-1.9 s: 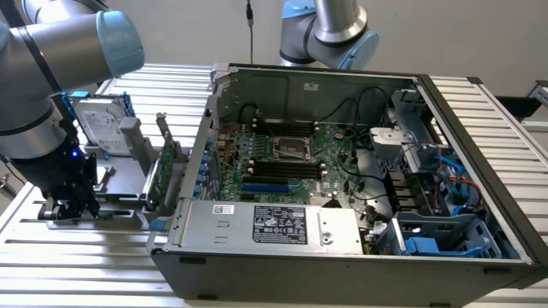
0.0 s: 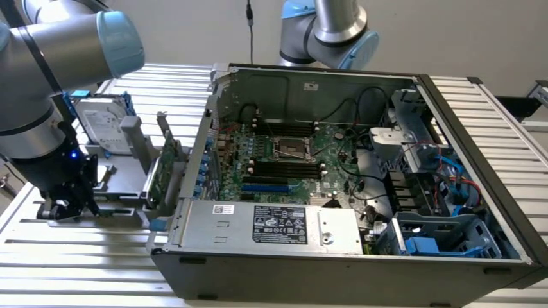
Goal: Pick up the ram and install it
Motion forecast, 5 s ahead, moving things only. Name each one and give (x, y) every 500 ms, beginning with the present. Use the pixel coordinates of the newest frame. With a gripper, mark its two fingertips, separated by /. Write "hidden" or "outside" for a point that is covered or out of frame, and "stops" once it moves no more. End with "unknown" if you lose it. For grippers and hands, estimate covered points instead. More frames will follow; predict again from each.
green RAM stick: (92, 213) (92, 213) (90, 211) (87, 207) (82, 201) (78, 194) (75, 186) (76, 176) (81, 167) (88, 157) (98, 146)
gripper: (91, 213)/(90, 215) (90, 213)/(89, 215) (90, 213)/(89, 214) (87, 209)/(86, 211) (82, 202)/(81, 203) (77, 194)/(76, 195) (72, 185)/(71, 186) (71, 175)/(70, 177) (78, 165)/(77, 167) (87, 154)/(86, 156) (98, 142)/(96, 144)

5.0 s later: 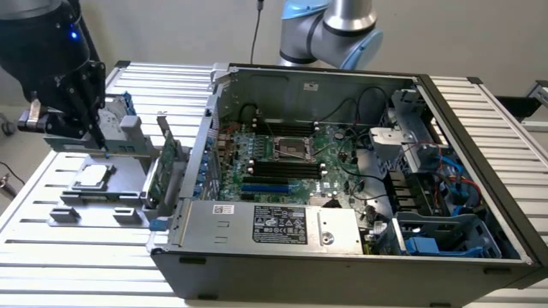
green RAM stick: (98, 146) (107, 133) (119, 122) (133, 113) (147, 105) (165, 103) (186, 105) (206, 108) (227, 110) (246, 113) (263, 114)
gripper: (98, 142)/(96, 144) (108, 129)/(106, 131) (119, 115)/(118, 116) (130, 99)/(129, 101) (146, 93)/(145, 95) (166, 95)/(165, 97) (186, 98)/(185, 100) (206, 102)/(206, 103) (227, 105)/(226, 107) (247, 108)/(247, 110) (263, 111)/(263, 112)

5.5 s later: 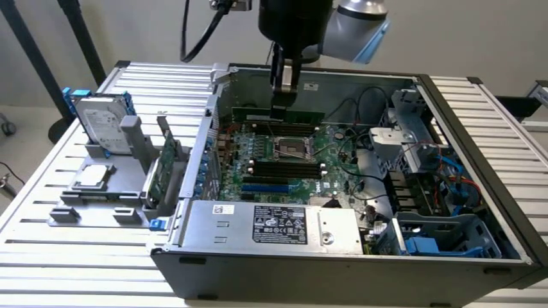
green RAM stick: (278, 116) (280, 112) (283, 110) (285, 110) (287, 111) (290, 112) (292, 115) (293, 116) stops
gripper: (278, 113)/(278, 114) (281, 110)/(281, 111) (282, 106)/(282, 108) (284, 104)/(284, 106) (286, 107)/(286, 108) (290, 111)/(290, 113) (292, 115)/(292, 116) stops

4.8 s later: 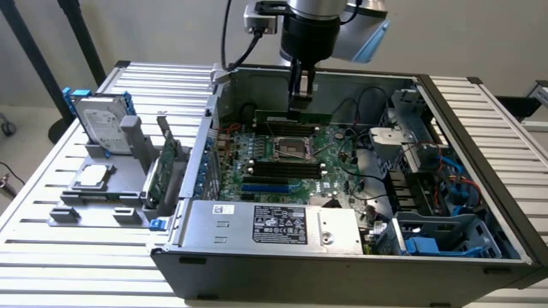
green RAM stick: (293, 118) (293, 124) (294, 128) (293, 133) (292, 138) (292, 144) (291, 147) (291, 151) (290, 155) (290, 158) (289, 162)
gripper: (293, 117)/(293, 118) (293, 122)/(293, 124) (293, 128)/(293, 129) (292, 134)/(292, 135) (292, 139)/(292, 140) (291, 144)/(291, 145) (291, 148)/(291, 149) (290, 152)/(290, 153) (290, 155)/(290, 156) (290, 159)/(290, 160) (289, 162)/(289, 163)

